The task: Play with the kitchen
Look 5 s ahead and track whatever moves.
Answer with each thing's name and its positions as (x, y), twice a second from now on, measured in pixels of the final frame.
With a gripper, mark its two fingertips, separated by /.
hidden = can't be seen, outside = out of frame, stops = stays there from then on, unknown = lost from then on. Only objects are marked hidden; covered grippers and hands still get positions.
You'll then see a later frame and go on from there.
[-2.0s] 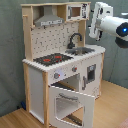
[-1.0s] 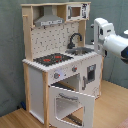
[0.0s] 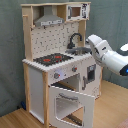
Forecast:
white robot gripper: (87, 40)/(91, 52) (86, 44)/(92, 55) (84, 54)/(91, 62) (81, 64)/(89, 69) (77, 69)/(86, 72) (74, 69)/(84, 71) (72, 70)/(83, 69) (74, 74)/(84, 71) (74, 74)/(84, 71) (74, 73)/(83, 69) (73, 72)/(82, 68)

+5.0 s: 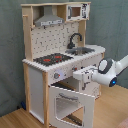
white robot gripper: (73, 72)/(82, 68) (73, 71)/(82, 67) (72, 70)/(79, 68) (73, 70)/(77, 68) (73, 69)/(76, 69) (73, 69)/(76, 69) (74, 68)/(76, 70) (74, 68)/(76, 70) (74, 68)/(76, 70) (74, 68)/(76, 73) (73, 68)/(77, 76)

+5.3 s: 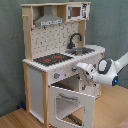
white robot gripper: (73, 68)/(78, 77) (71, 64)/(75, 72) (68, 58)/(72, 67) (66, 55)/(71, 63) (66, 52)/(69, 61) (65, 52)/(68, 62) (63, 56)/(66, 65) (61, 59)/(63, 68) (60, 62)/(61, 71) (59, 68)/(60, 77) (58, 75)/(60, 86)

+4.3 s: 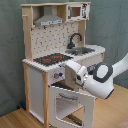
white oven door with window: (71, 111) (71, 111) (71, 111) (71, 111) (71, 111) (71, 111) (71, 111) (71, 111) (71, 111) (72, 110) (72, 107)
white robot gripper: (60, 66)/(60, 74) (59, 73)/(60, 83) (59, 80)/(61, 91) (60, 87)/(64, 99) (61, 94)/(67, 107) (61, 101)/(67, 115) (62, 109)/(68, 123) (63, 111)/(69, 124) (62, 105)/(67, 117) (62, 97)/(67, 108) (66, 93)/(71, 104)

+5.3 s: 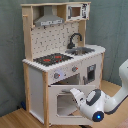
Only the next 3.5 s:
white oven door with window: (72, 105) (67, 100) (65, 98) stops
white robot gripper: (68, 91)/(73, 101) (70, 87)/(74, 96) (69, 83)/(74, 92) (69, 82)/(73, 91) (69, 82)/(74, 92) (72, 84)/(77, 94) (74, 85)/(79, 95) (78, 87)/(84, 97)

